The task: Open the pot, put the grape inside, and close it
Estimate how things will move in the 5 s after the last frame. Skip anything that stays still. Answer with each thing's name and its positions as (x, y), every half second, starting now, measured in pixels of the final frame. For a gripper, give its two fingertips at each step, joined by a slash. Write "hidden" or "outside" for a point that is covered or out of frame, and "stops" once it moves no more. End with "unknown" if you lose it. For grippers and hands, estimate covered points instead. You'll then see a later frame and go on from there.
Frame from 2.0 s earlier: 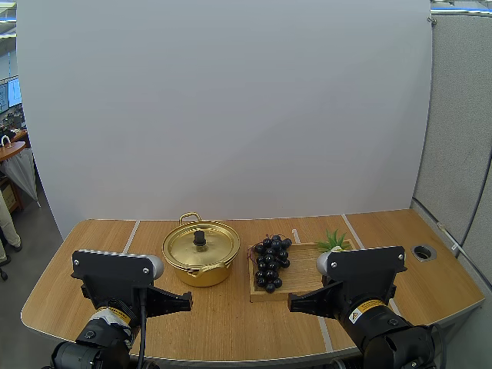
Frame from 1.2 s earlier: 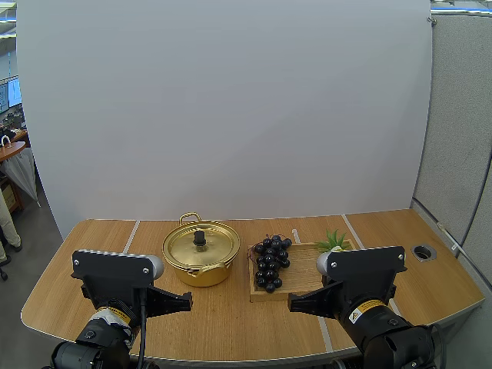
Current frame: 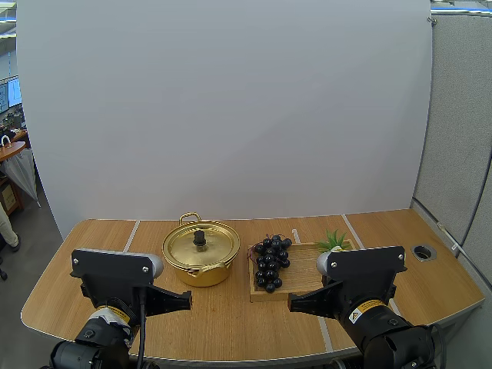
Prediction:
left gripper: (138, 263)/(144, 264) (97, 190)/(123, 190) (53, 144)/(95, 141) (92, 166)/(125, 164) (145, 199)/(167, 191) (163, 218)/(184, 196) (179, 229)/(198, 206) (188, 225)/(208, 213) (190, 223)/(210, 221) (191, 234)/(210, 236) (193, 238)/(209, 242)
right gripper: (327, 268)/(333, 267) (339, 207)/(359, 207) (353, 177)/(379, 177) (342, 192)/(367, 188) (321, 212)/(350, 210) (309, 217)/(355, 214) (303, 216)/(357, 213) (302, 215)/(356, 213) stops

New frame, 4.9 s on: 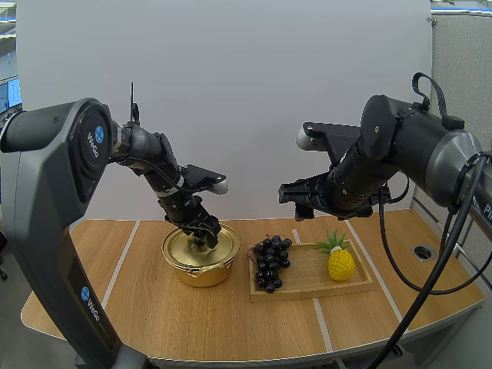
gold pot lid with black knob: (201, 244) (201, 243) (193, 178) (172, 71) (150, 4) (146, 2) stops
left gripper: (193, 238)/(209, 242) (195, 238)/(206, 240) (188, 174)/(197, 176) (164, 69)/(175, 71) outside outside outside outside outside outside outside
right gripper: (300, 218)/(354, 216) (300, 218)/(354, 216) (300, 218)/(354, 216) (295, 217)/(344, 218) (284, 211)/(329, 217) (280, 213)/(321, 218) (274, 228)/(310, 230) (250, 240)/(286, 240) (254, 244)/(287, 247) (254, 253)/(286, 255) (256, 260)/(279, 260)

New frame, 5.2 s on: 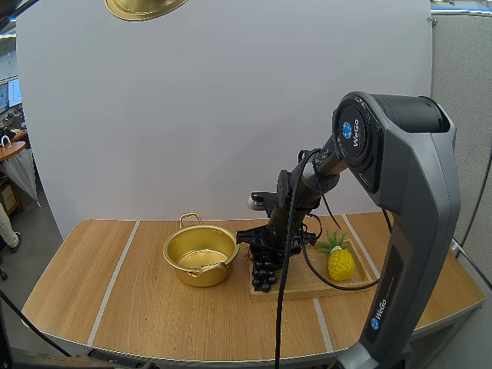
bunch of dark grapes: (267, 264) (268, 261) (274, 226) (244, 216) (221, 219) (207, 241) (205, 250) stops
right gripper: (257, 261)/(274, 261) (259, 250)/(274, 251) (259, 208)/(277, 208) (227, 201)/(246, 199) (203, 207)/(221, 203) (190, 234)/(205, 230) (191, 249)/(209, 245) (190, 254)/(214, 249) (199, 242)/(222, 238) (207, 229)/(230, 226) (218, 219)/(237, 217)

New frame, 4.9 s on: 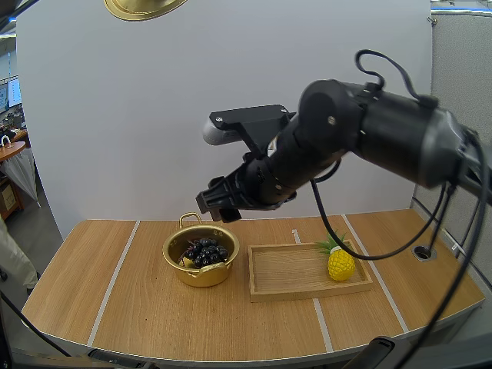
right gripper: (214, 218)/(236, 217) (232, 220)/(243, 218) (231, 231)/(239, 229) (214, 241)/(221, 240) (208, 250)/(214, 248) (203, 251)/(210, 249) (199, 252)/(206, 250) (197, 245)/(203, 243) (206, 229)/(212, 226) (213, 234)/(219, 232) (217, 248)/(223, 245)

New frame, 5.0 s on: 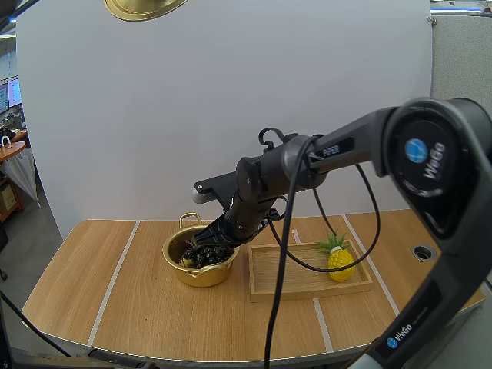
gold pot lid with black knob: (146, 2) (146, 2) (146, 2) (146, 2) (146, 2) (146, 2) (155, 44) (169, 113) (183, 183) (197, 217) (200, 238)
left gripper: outside outside outside outside outside outside outside outside (174, 178)/(184, 181) (191, 212)/(200, 215) (195, 234)/(203, 236)
right gripper: (217, 248)/(223, 245) (212, 251)/(218, 248) (211, 247)/(217, 245) (221, 233)/(227, 230) (253, 213)/(260, 210) (291, 217)/(297, 213) (308, 228)/(313, 223) (309, 232)/(314, 226) (310, 236)/(314, 230) stops

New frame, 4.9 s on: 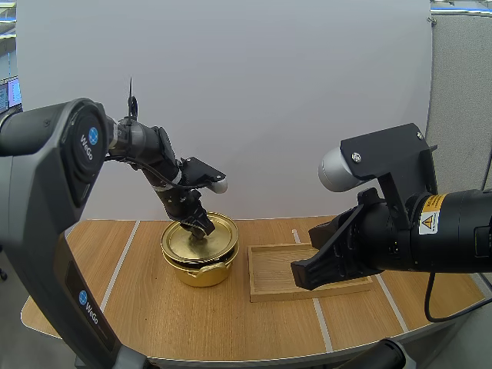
left gripper: (194, 234)/(203, 236) (195, 236)/(204, 238) (198, 240)/(206, 242) (198, 240)/(206, 242) (195, 240)/(204, 242) (185, 220)/(203, 222) (162, 154)/(192, 146) (110, 80)/(164, 109) (69, 118)/(127, 143) (95, 198)/(138, 214) (106, 176)/(138, 178)
right gripper: (311, 238)/(316, 231) (311, 238)/(316, 232) (311, 238)/(316, 232) (310, 238)/(314, 232) (308, 239)/(313, 233) (308, 239)/(313, 233) (309, 239)/(313, 233) (311, 238)/(316, 232) (321, 233)/(326, 227) (322, 216)/(328, 210) (318, 203)/(324, 200)

